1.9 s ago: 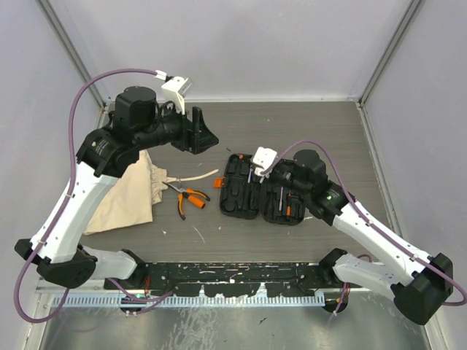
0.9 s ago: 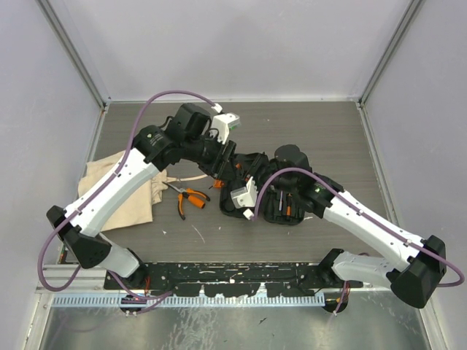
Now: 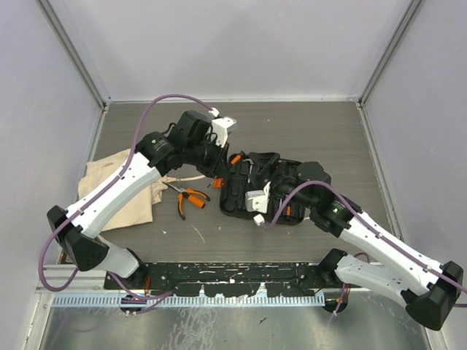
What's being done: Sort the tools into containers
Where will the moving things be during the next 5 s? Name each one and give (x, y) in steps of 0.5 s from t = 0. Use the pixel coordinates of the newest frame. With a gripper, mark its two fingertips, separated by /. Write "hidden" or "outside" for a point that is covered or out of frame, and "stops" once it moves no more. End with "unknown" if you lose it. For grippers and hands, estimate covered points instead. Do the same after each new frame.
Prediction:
small orange and black screwdriver: (228, 167) (220, 150) (228, 149) (235, 152) (235, 151) (236, 152) (261, 156) (294, 167) (295, 177) (296, 185) (295, 187)
robot's left gripper: (227, 173)/(228, 174) (221, 156)/(222, 157) (229, 155)/(231, 156) (237, 158)/(238, 158) (238, 157)/(239, 157) (238, 158)/(240, 159) (230, 157)/(243, 163) (215, 159)/(230, 167) (210, 163)/(226, 171) stops
robot's right gripper: (248, 174)/(248, 154) (243, 162)/(260, 151) (242, 140)/(250, 143) (239, 138)/(243, 141) (237, 139)/(241, 142) (234, 144)/(235, 145) (258, 148)/(260, 149) (296, 154)/(299, 155) (293, 170)/(296, 170) (297, 176)/(299, 177) (295, 178)/(298, 178)

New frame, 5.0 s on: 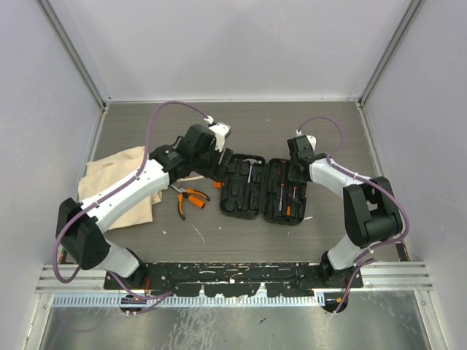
small orange and black screwdriver: (295, 187) (296, 186) (297, 183) (297, 182) (296, 182) (296, 182) (296, 182) (296, 182) (296, 182) (296, 182) (287, 181)
robot's left gripper: (209, 166)/(226, 174) (210, 167)/(226, 175) (211, 168)/(227, 176) (212, 169)/(227, 177) (212, 169)/(228, 177) (215, 171)/(230, 178) (227, 174)/(242, 181) (255, 190)/(268, 194) (253, 194)/(265, 198) (251, 193)/(264, 197) (238, 192)/(251, 194)
robot's right gripper: (295, 178)/(298, 178) (297, 176)/(299, 176) (296, 173)/(300, 174) (296, 172)/(301, 172) (297, 171)/(298, 172) (297, 175)/(298, 175) (297, 175)/(297, 175) (296, 176)/(297, 176) (297, 178)/(298, 178) (296, 179)/(297, 179) (287, 178)/(288, 178)

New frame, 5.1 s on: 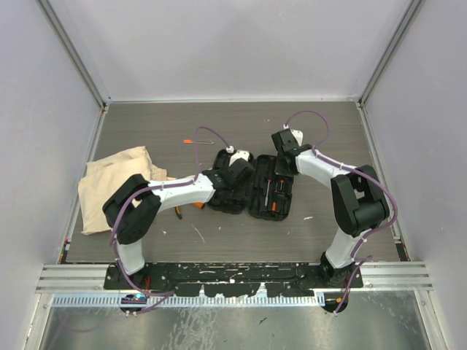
small orange and black screwdriver: (282, 181) (272, 179) (264, 174) (265, 182) (266, 191) (268, 199) (268, 199) hidden hidden hidden hidden
open black tool case: (251, 184) (242, 185) (236, 184) (236, 189) (235, 194) stops
orange-handled pliers: (183, 197) (175, 195) (173, 195) (170, 195) (168, 195) (166, 195) (166, 195) hidden hidden hidden hidden
thick orange screwdriver handle: (193, 200) (188, 204) (187, 206) (184, 207) (181, 209) stops
robot's left gripper: (233, 192)/(246, 194) (226, 192)/(239, 194) (224, 191)/(236, 193) (223, 191)/(235, 194) (220, 193)/(232, 196) (225, 185)/(239, 189) (261, 200)/(267, 202) (262, 213)/(263, 213) (264, 206)/(266, 206) (263, 210)/(264, 210) (262, 210)/(264, 210)
robot's right gripper: (282, 177)/(283, 178) (272, 177)/(272, 177) (263, 172)/(264, 172) (262, 171)/(263, 171) (270, 187)/(270, 187) (271, 193)/(271, 193) stops

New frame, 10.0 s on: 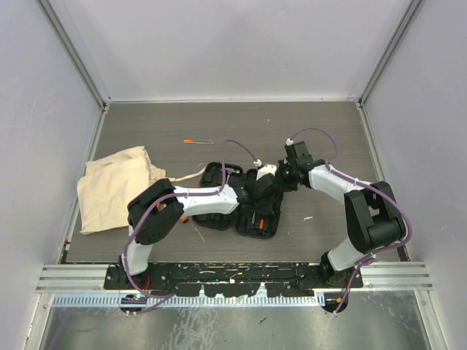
robot's left gripper: (267, 209)/(268, 209) (251, 207)/(254, 208) (240, 202)/(245, 204) (235, 212)/(238, 213) (236, 213)/(240, 214) stops
robot's right gripper: (273, 191)/(273, 191) (270, 194)/(270, 194) (270, 194)/(271, 194) (275, 195)/(279, 196) (265, 195)/(271, 197) (268, 199)/(273, 201) (266, 200)/(269, 201) (266, 199)/(269, 200) (267, 193)/(269, 195) (268, 188)/(271, 189) (269, 194)/(272, 196)

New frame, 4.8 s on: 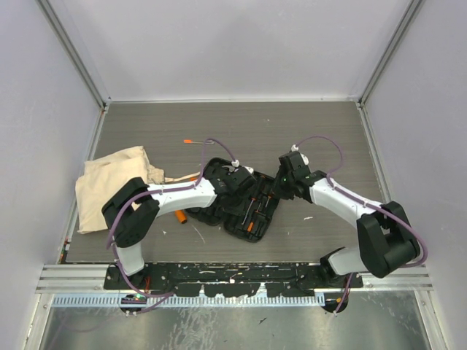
small orange and black screwdriver: (269, 197) (270, 198) (279, 180) (278, 181) (277, 182) (276, 184) (271, 197) (268, 200) stops
robot's left gripper: (239, 213)/(241, 213) (239, 213)/(241, 213) (241, 203)/(248, 205) (226, 182)/(236, 183) (224, 187)/(232, 188) (225, 189)/(233, 190) stops
robot's right gripper: (269, 192)/(272, 193) (269, 193)/(272, 195) (274, 182)/(277, 182) (269, 180)/(272, 179) (272, 187)/(275, 187) (272, 183)/(275, 185) (270, 194)/(273, 195) (266, 195)/(271, 198) (268, 188)/(273, 190) (271, 188)/(273, 189) (272, 187)/(273, 188)

